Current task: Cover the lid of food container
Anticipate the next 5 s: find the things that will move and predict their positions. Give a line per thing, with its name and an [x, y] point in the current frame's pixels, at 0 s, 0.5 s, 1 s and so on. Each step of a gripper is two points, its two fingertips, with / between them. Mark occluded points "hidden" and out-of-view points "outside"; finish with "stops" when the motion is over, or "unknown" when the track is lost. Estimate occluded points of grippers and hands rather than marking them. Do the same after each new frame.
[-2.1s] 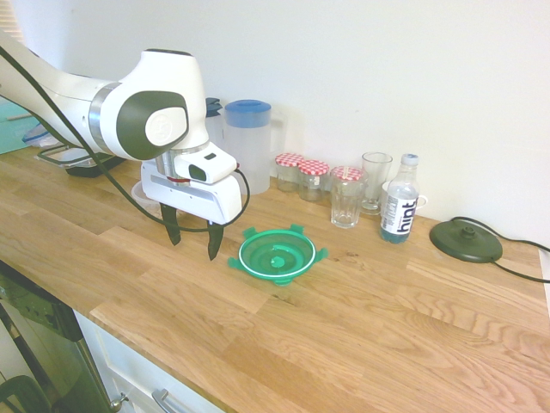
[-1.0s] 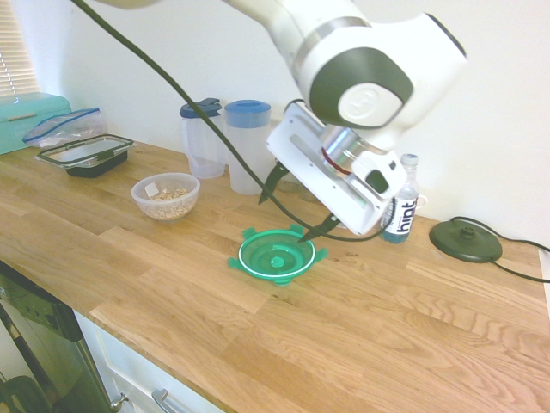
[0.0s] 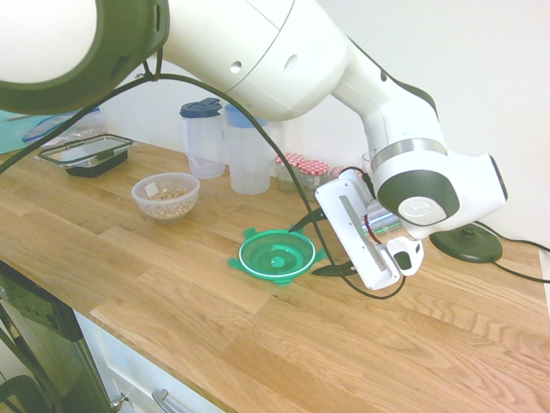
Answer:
green container lid: [278, 256] [278, 256] [278, 256] [278, 255] [281, 254] [283, 253] [273, 199] [242, 150] [199, 135] [173, 139] [157, 141]
gripper: [311, 262]/[292, 227] [302, 261]/[285, 228] [304, 268]/[287, 234] [299, 264]/[289, 245] [296, 260]/[293, 254] [298, 260]/[298, 260] [315, 181]/[315, 181] [266, 126]/[266, 126] [214, 101]/[214, 101] [171, 100]/[171, 100] [151, 102]/[151, 102]

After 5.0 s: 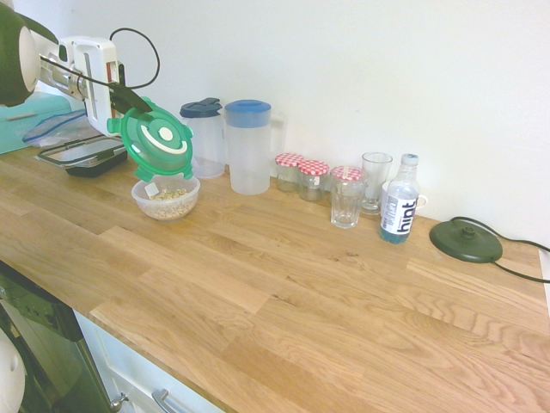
green container lid: [157, 141] [156, 153] [157, 159] [161, 158] [166, 161] [171, 165] [171, 165] [169, 166] [166, 169] [162, 177] [162, 183]
gripper: [151, 102]/[151, 102] [151, 117]/[151, 117] [151, 122]/[151, 122] [154, 120]/[154, 120] [165, 124]/[165, 124] [166, 129]/[166, 129] [166, 130]/[166, 130] [164, 131]/[164, 131] [158, 128]/[159, 136] [141, 134]/[139, 146] [122, 123]/[114, 147]

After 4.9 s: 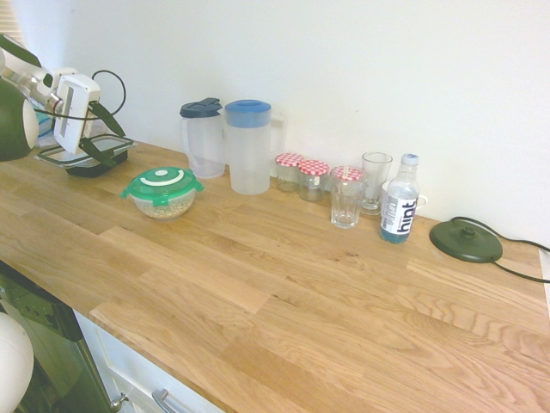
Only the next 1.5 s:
gripper: [125, 125]/[118, 150] [121, 111]/[100, 125] [143, 113]/[114, 109] [190, 131]/[159, 125]

